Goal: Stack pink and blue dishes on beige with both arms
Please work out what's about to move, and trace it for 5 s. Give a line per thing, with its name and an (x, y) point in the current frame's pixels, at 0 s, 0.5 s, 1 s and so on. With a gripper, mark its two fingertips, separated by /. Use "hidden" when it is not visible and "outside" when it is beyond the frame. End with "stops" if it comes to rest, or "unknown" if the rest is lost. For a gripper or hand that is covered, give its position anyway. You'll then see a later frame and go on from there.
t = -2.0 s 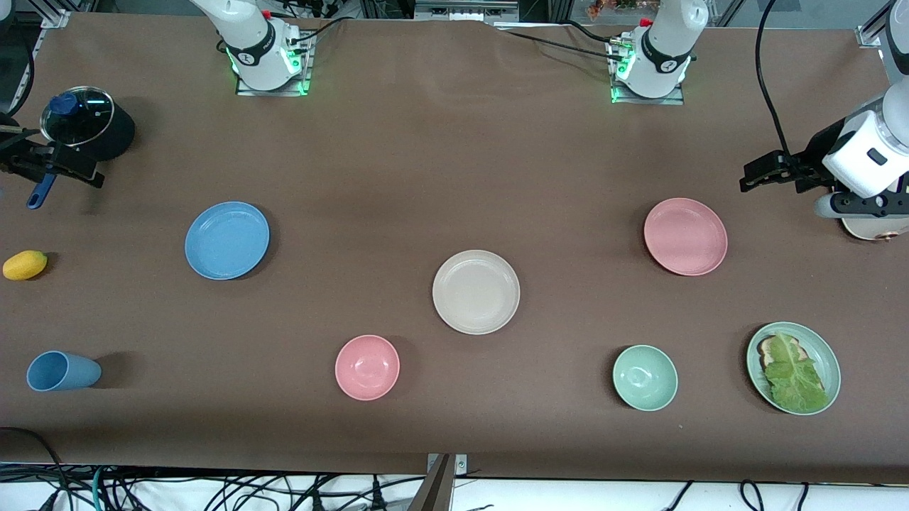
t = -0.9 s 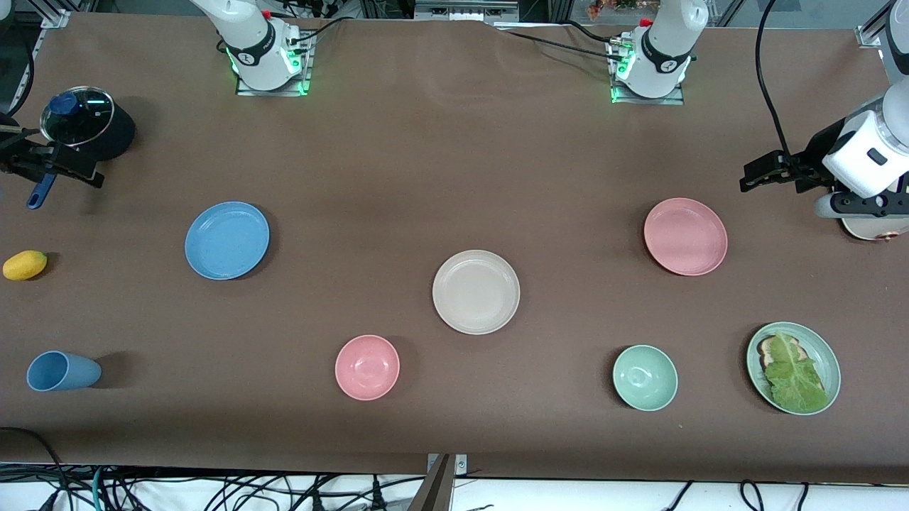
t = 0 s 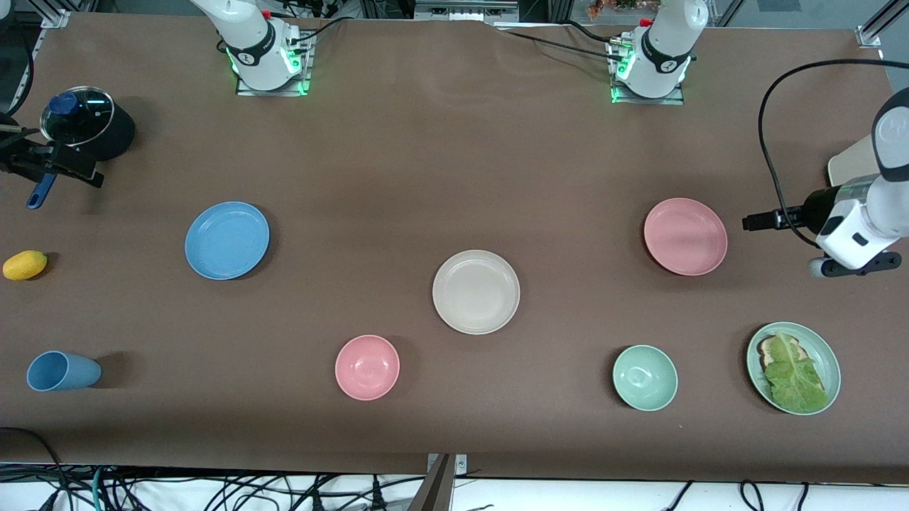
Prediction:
pink plate: (686, 236) (686, 236) (686, 236) (686, 236) (686, 236) (686, 236) (686, 239) (687, 244) (684, 247) (647, 255) (607, 264)
robot's left gripper: (746, 222)/(790, 217) (754, 250)/(794, 248) (751, 256)/(784, 260) (741, 252)/(771, 259) (727, 251)/(755, 257) (716, 246)/(741, 253) (719, 249)/(729, 252) (723, 250)/(724, 251) (721, 252)/(723, 253) (693, 263)/(695, 263) (656, 265)/(658, 265)

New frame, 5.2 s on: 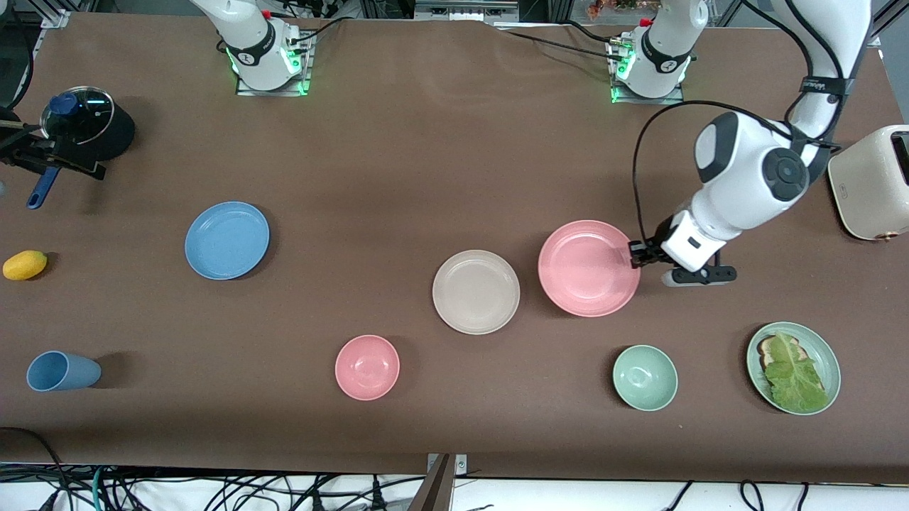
pink plate: (589, 268) (544, 271) (501, 276) (484, 284) (482, 286) (479, 289) stops
robot's left gripper: (633, 264)/(635, 264) (584, 260)/(586, 259) (539, 261)/(541, 261) (521, 268)/(523, 267) (518, 269)/(520, 268) (515, 273)/(526, 268) (531, 288)/(547, 283) (614, 303)/(634, 304) (699, 291)/(734, 297) (726, 263)/(775, 268) (753, 247)/(806, 250)
robot's right gripper: (47, 170)/(100, 175) (47, 170)/(100, 175) (47, 169)/(100, 174) (47, 169)/(100, 174) (47, 169)/(100, 174) (47, 169)/(100, 174) (47, 169)/(100, 174) (76, 188)/(125, 194) (109, 225)/(151, 231) (150, 238)/(180, 240) (167, 242)/(193, 241)

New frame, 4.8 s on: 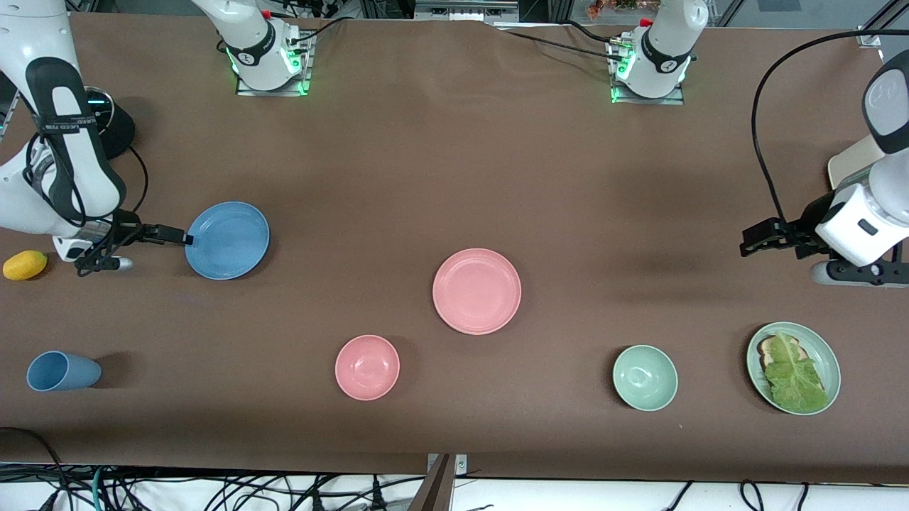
blue plate: (227, 240) (227, 240) (223, 241) (222, 246) (257, 253) (337, 258) (420, 291) (465, 295) (477, 292) stops
robot's left gripper: (743, 251)/(795, 253) (758, 222)/(811, 225) (755, 210)/(808, 212) stops
robot's right gripper: (163, 240)/(190, 241) (177, 245)/(193, 244) (187, 246)/(193, 246) (189, 247)/(190, 247) (200, 257)/(202, 257) (290, 257)/(292, 257) (378, 281)/(380, 281) (426, 287)/(428, 287) (436, 282)/(438, 282) (425, 279)/(448, 283) (336, 270)/(375, 275)

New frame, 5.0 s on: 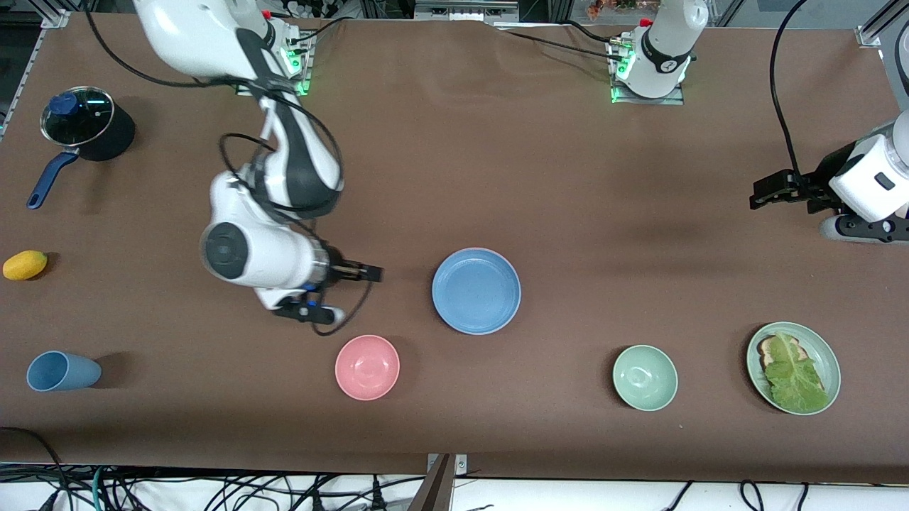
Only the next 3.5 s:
robot's right gripper: (341, 270)/(380, 276) (195, 248)/(241, 250) (86, 214)/(144, 216) (60, 176)/(114, 181) (76, 176)/(130, 179) stops

